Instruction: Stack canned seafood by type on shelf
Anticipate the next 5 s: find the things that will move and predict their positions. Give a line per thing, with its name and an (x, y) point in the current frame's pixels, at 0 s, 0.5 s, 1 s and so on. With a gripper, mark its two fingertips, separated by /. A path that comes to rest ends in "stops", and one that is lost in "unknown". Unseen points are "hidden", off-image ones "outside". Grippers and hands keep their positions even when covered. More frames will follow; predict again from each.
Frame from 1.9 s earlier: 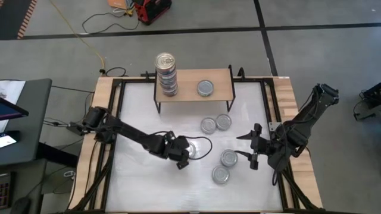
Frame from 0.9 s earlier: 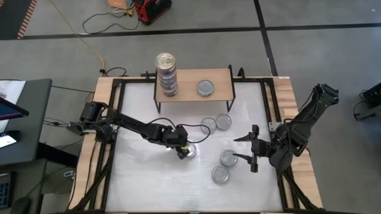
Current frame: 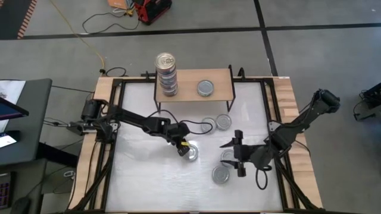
silver seafood can: (190, 153) (189, 146) (187, 145) (186, 144) (185, 144) (185, 144) (184, 147) (184, 150) (183, 148) (179, 143) (178, 141)
robot's left gripper: (186, 145)/(186, 145) (186, 138)/(186, 138) (184, 136)/(184, 136) (184, 137)/(184, 137) (182, 140)/(182, 140) (180, 138)/(182, 142) (178, 143)/(179, 145) (176, 145)/(176, 145) (174, 144)/(174, 144) (173, 144)/(173, 144) (171, 141)/(171, 142)
robot's right gripper: (221, 161)/(220, 147) (221, 160)/(221, 146) (220, 158)/(219, 144) (219, 158)/(219, 145) (214, 160)/(214, 146) (213, 157)/(213, 143) (213, 157)/(213, 144) (213, 158)/(213, 144) (197, 162)/(196, 150) (188, 156)/(186, 144) (194, 152)/(193, 140)

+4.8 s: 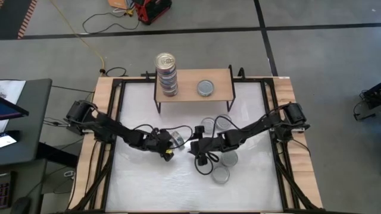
silver seafood can: (177, 140) (179, 142) (180, 142) (180, 141) (177, 142) (189, 130) (193, 121) (195, 113) (197, 107) stops
robot's left gripper: (172, 144)/(172, 144) (169, 138)/(169, 142) (183, 134)/(179, 145) (183, 137)/(177, 146) (177, 142)/(174, 146) (192, 129)/(192, 134) (198, 115)/(199, 120) (198, 108)/(199, 113) (198, 105)/(199, 110) stops
robot's right gripper: (188, 152)/(187, 140) (204, 153)/(203, 140) (210, 157)/(210, 144) (213, 159)/(215, 146) (209, 161)/(211, 149) (218, 152)/(220, 139) (210, 126)/(212, 113) (204, 119)/(205, 106) (204, 113)/(204, 100) (202, 111)/(202, 98) (199, 109)/(199, 102)

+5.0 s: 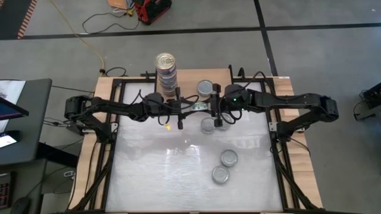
silver seafood can: (199, 107) (205, 97) (210, 87) (211, 82) (206, 85) (206, 86) (207, 84) stops
robot's left gripper: (199, 105)/(199, 110) (196, 98)/(198, 111) (185, 105)/(188, 118) (183, 125)/(183, 138) (182, 130)/(181, 143) (181, 131)/(181, 144) (181, 132)/(181, 144) (181, 132)/(181, 144) (180, 132)/(180, 144) (180, 132)/(180, 144) (182, 125)/(184, 137)
robot's right gripper: (199, 109)/(199, 102) (202, 104)/(202, 97) (210, 87)/(212, 83) (212, 85)/(213, 84) (203, 85)/(206, 85) (203, 85)/(206, 85) (207, 83)/(210, 83) (208, 83)/(212, 84) (209, 81)/(215, 82) (216, 81)/(223, 79) (225, 96)/(232, 88)

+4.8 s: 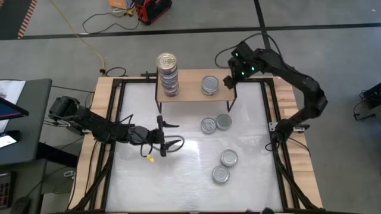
silver seafood can: (208, 125) (208, 125) (208, 125) (208, 125) (208, 125) (208, 125) (206, 130) (204, 135) (201, 139) (197, 144) (196, 145)
robot's left gripper: (180, 127)/(181, 140) (184, 127)/(185, 139) (181, 128)/(182, 140) (186, 128)/(188, 140) (204, 130)/(203, 141) (204, 128)/(202, 138) (204, 130)/(202, 140) (207, 129)/(206, 138) (197, 146)/(194, 155) (193, 142)/(193, 153) (193, 136)/(194, 147)
robot's right gripper: (225, 86)/(233, 80) (225, 113)/(231, 103) (220, 137)/(222, 124) (215, 146)/(218, 133) (223, 147)/(227, 136) (224, 152)/(227, 139) (221, 153)/(225, 141) (220, 153)/(224, 140) (221, 153)/(224, 141) (222, 162)/(224, 148) (223, 163)/(225, 149)

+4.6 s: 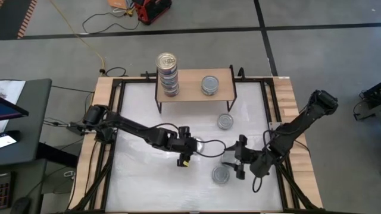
silver seafood can: (196, 145) (195, 145) (195, 145) (195, 145) (195, 145) (195, 145) (196, 149) (195, 149) (193, 144) (193, 139) (193, 136)
robot's left gripper: (193, 142)/(193, 153) (193, 134)/(195, 144) (188, 135)/(192, 142) (188, 137)/(190, 140) (187, 135)/(189, 138) (188, 139)/(190, 142) (188, 144)/(190, 146) (187, 146)/(187, 146) (186, 145)/(186, 145) (186, 139)/(186, 139) (179, 126)/(179, 126)
robot's right gripper: (223, 163)/(224, 149) (222, 163)/(224, 150) (219, 163)/(221, 149) (220, 167)/(221, 153) (220, 166)/(221, 152) (220, 166)/(221, 152) (219, 167)/(220, 153) (220, 169)/(221, 155) (210, 169)/(211, 156) (201, 161)/(204, 149) (195, 142)/(202, 132)

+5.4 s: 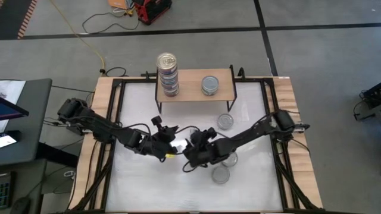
silver seafood can: (193, 136) (194, 141) hidden hidden hidden (194, 139) (193, 133) (195, 129) (201, 125) (208, 93) (214, 78)
robot's left gripper: (178, 127)/(178, 127) (175, 135)/(175, 135) (173, 138)/(173, 138) (172, 138)/(172, 138) (172, 136)/(172, 136) (165, 128)/(165, 128) (162, 129)/(162, 129) (161, 129)/(161, 129) (168, 152)/(168, 152) (173, 151)/(173, 151) (177, 140)/(177, 140)
robot's right gripper: (186, 138)/(196, 130) (184, 141)/(195, 136) (184, 139)/(195, 134) (187, 144)/(198, 140) (192, 145)/(204, 141) (190, 144)/(202, 141) (190, 136)/(200, 133) (196, 136)/(201, 132) (206, 127)/(210, 121) (213, 98)/(217, 93) (216, 84)/(218, 82)

